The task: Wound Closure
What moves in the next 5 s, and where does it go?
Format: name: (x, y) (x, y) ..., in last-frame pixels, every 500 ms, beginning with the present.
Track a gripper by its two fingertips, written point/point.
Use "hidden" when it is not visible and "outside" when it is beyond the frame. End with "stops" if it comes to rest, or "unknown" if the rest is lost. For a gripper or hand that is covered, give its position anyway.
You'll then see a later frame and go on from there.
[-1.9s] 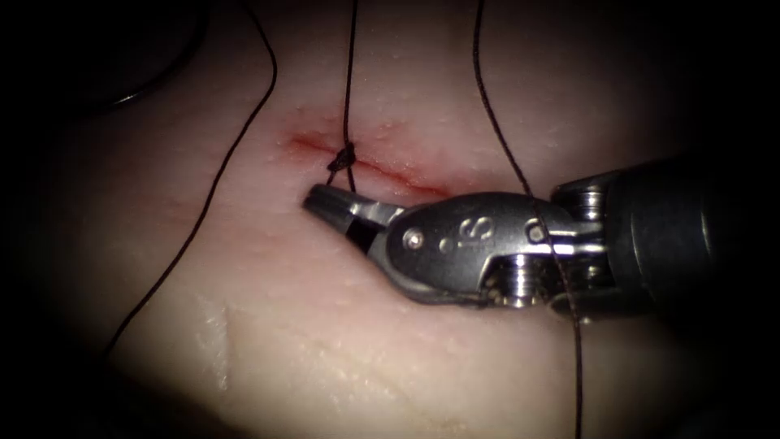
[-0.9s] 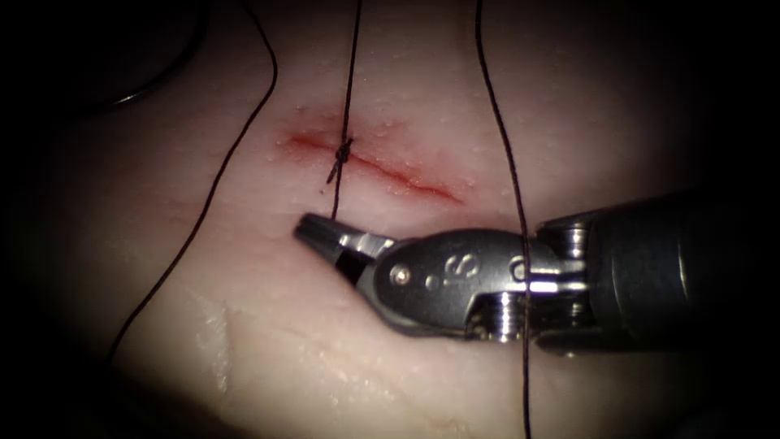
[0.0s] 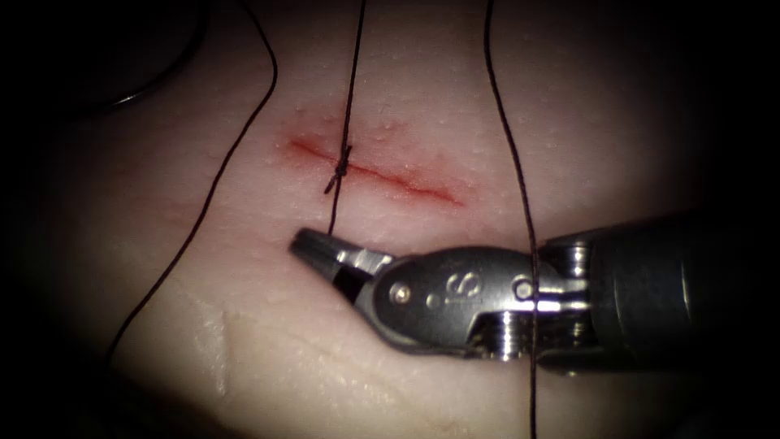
black suture thread: (519, 171) (539, 171) (469, 132) (399, 92) (350, 61) (361, 61) (364, 59) hidden hidden hidden hidden
right gripper: (300, 232)/(290, 248) (330, 193)/(285, 280) (345, 157)/(302, 238) (361, 121)/(319, 195) (373, 89)/(333, 155) (348, 78)/(308, 140) (311, 70)/(272, 131) (280, 76)/(255, 116) (278, 91)/(272, 104) (388, 97)/(381, 113) (534, 115)/(528, 132)

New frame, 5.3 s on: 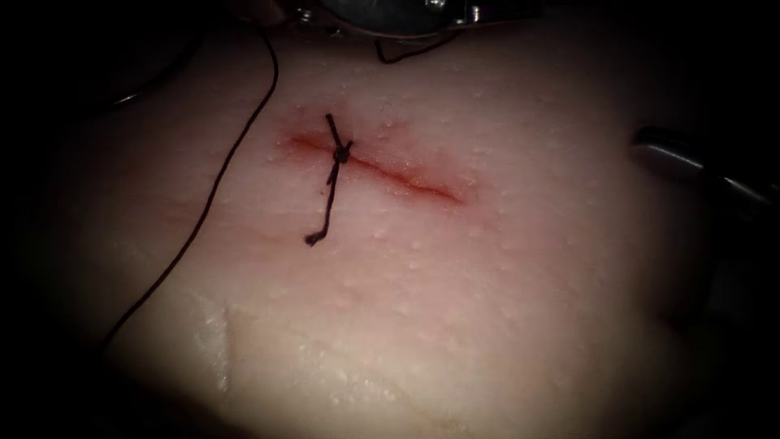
black suture thread: (406, 54) (464, 72) (498, 82) (495, 80) (492, 76) (488, 70) (485, 67) (485, 67) (470, 64) (455, 61) (443, 58)
short black suture tail: (325, 219) (325, 219) (325, 219) (325, 219) (325, 219) (325, 219) (326, 215) (328, 209) (321, 190) (314, 172) (308, 158)
left gripper: (518, 0)/(541, 11) (465, 2)/(473, 77) (402, 41)/(401, 153) (324, 139)/(326, 245) (285, 195)/(291, 291) (302, 188)/(313, 269) (315, 191)/(327, 248) (324, 209)/(328, 228) (320, 188)/(323, 206) (315, 167)/(317, 184) (312, 151)/(313, 167)
right gripper: (636, 132)/(631, 146) (658, 129)/(652, 145) (628, 131)/(623, 147) (524, 138)/(518, 155) (452, 146)/(447, 167) (431, 155)/(424, 184) (420, 155)/(411, 200) (427, 140)/(411, 211) (380, 128)/(364, 206) (334, 117)/(318, 201) (292, 110)/(276, 193)

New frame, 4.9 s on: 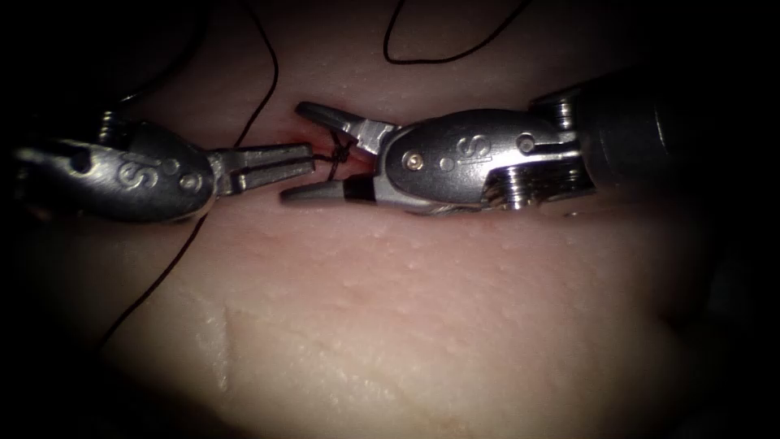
black suture thread: (444, 59) (439, 58) (434, 58) (436, 58) (440, 59) (445, 61) (447, 61) (447, 61) (466, 64) (480, 66) (480, 66)
short black suture tail: (308, 157) (307, 161) (305, 165) (249, 170) (157, 176) (100, 199) (93, 229) (89, 219) stops
left gripper: (312, 150)/(313, 166) (310, 155)/(312, 170) (308, 159)/(311, 175) (246, 166)/(250, 181) (145, 175)/(148, 188) (93, 196)/(96, 210) (68, 171)/(84, 257) (51, 152)/(63, 241) (123, 74)/(148, 167) (136, 51)/(154, 134) (134, 69)/(144, 145)
right gripper: (297, 107)/(280, 196) (273, 119)/(261, 178) (249, 131)/(242, 160) (266, 125)/(258, 165) (311, 108)/(298, 187) (340, 107)/(324, 201) (344, 116)/(329, 212) (344, 121)/(329, 218) (413, 116)/(394, 219) (457, 119)/(436, 223) (452, 132)/(431, 237)

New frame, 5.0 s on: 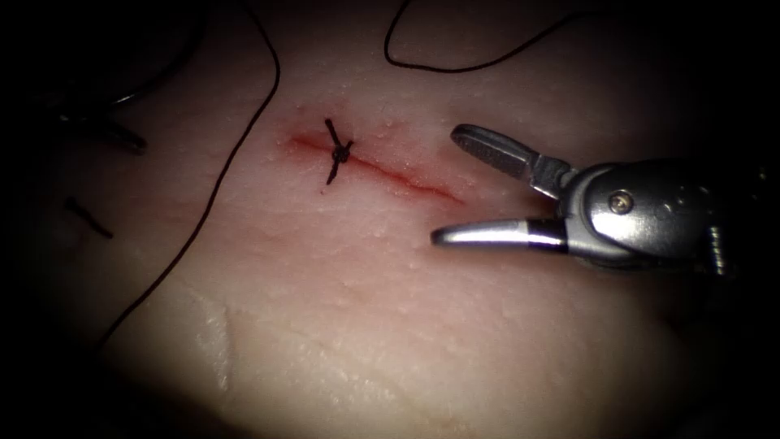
curved suture needle: (156, 76) (156, 76) (155, 61) (173, 54) (269, 79) (364, 104) (444, 127) (456, 141) (455, 145) (444, 137) (466, 139)
black suture thread with needle attachment: (219, 177) (219, 177) (229, 180) (248, 187) (306, 210) (364, 232) (412, 251) (422, 253) (424, 248) (416, 243) (416, 238)
black suture thread: (480, 66) (480, 66) (480, 66) (480, 66) (478, 65) (476, 65) (474, 65) (466, 64) (455, 62) stops
left gripper: (134, 69)/(144, 145) (136, 85)/(140, 146) (135, 85)/(137, 120) (150, 91)/(152, 106) (232, 120)/(237, 145) (313, 150)/(321, 183) (378, 177)/(389, 217) (380, 190)/(389, 231) (370, 184)/(377, 230) (355, 173)/(361, 222) (346, 158)/(368, 273)
right gripper: (452, 132)/(431, 237) (444, 152)/(424, 259) (451, 148)/(432, 255) (461, 143)/(441, 247) (478, 132)/(461, 221) (496, 121)/(480, 195) (509, 117)/(493, 177) (488, 117)/(471, 163) (469, 103)/(443, 136) (443, 95)/(420, 116) (461, 95)/(446, 110)

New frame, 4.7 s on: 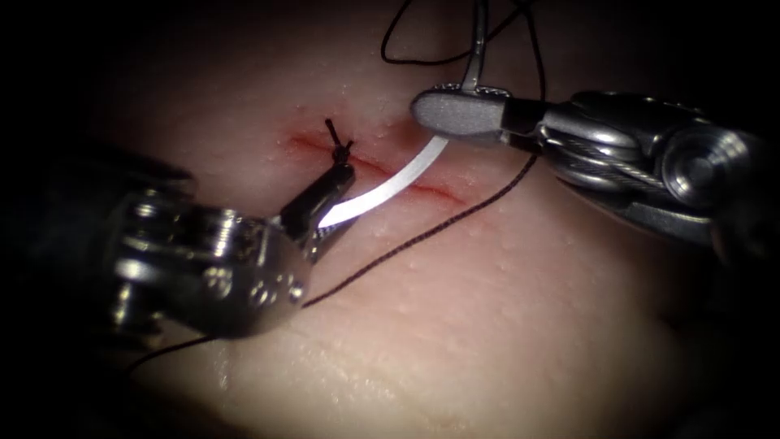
curved suture needle: (440, 132) (483, 144) (512, 190) (514, 202) (486, 198) (475, 204) (458, 203) (433, 211) (434, 194) (428, 205) (430, 202)
black suture thread with needle attachment: (412, 241) (418, 235) (396, 244) (392, 232) (386, 213) (384, 210) (381, 209) (363, 200) (343, 183) (339, 183) (337, 180)
black suture thread: (447, 60) (458, 63) (483, 66) (492, 68) (486, 66) (486, 66) (486, 66) (486, 64) (483, 63) (481, 63) (474, 63)
left gripper: (350, 169)/(355, 219) (344, 150)/(377, 309) (380, 139)/(397, 299) (450, 183)/(444, 301) (452, 222)/(445, 333) (459, 241)/(453, 287) (460, 235)/(455, 266) (453, 219)/(453, 247) (456, 192)/(461, 217) (453, 199)/(461, 226) (455, 197)/(462, 224)
right gripper: (429, 94)/(412, 109) (483, 96)/(468, 111) (520, 119)/(514, 145) (514, 141)/(516, 176) (486, 133)/(489, 174) (472, 140)/(475, 182) (469, 126)/(469, 182) (492, 92)/(482, 205) (487, 99)/(456, 204) (496, 62)/(452, 155) (461, 77)/(428, 147)

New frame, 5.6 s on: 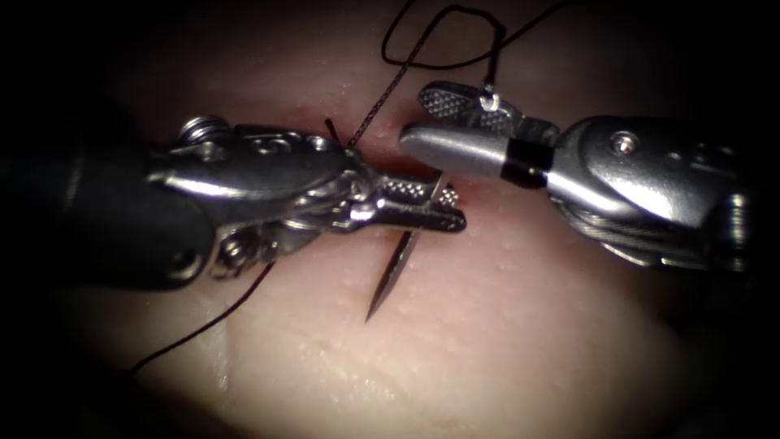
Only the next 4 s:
curved suture needle: (433, 198) (447, 189) (460, 180) (503, 114) (507, 61) (497, 41) (487, 39) (477, 37) (476, 34)
black suture thread with needle attachment: (334, 176) (339, 171) (344, 166) (325, 177) (312, 179) (304, 179) (298, 180) (291, 180) (288, 180)
left gripper: (457, 195)/(464, 222) (450, 182)/(468, 231) (444, 170)/(471, 240) (425, 153)/(450, 277) (412, 178)/(422, 235) (403, 195)/(405, 211) (394, 198)/(396, 214) (385, 201)/(388, 216) (386, 203)/(389, 219)
right gripper: (419, 95)/(400, 138) (433, 94)/(416, 132) (446, 93)/(432, 126) (491, 38)/(480, 64) (496, 8)/(488, 20) (485, 0)/(477, 6) (470, 0)/(462, 7) (456, 0)/(447, 9) (452, 0)/(443, 7)

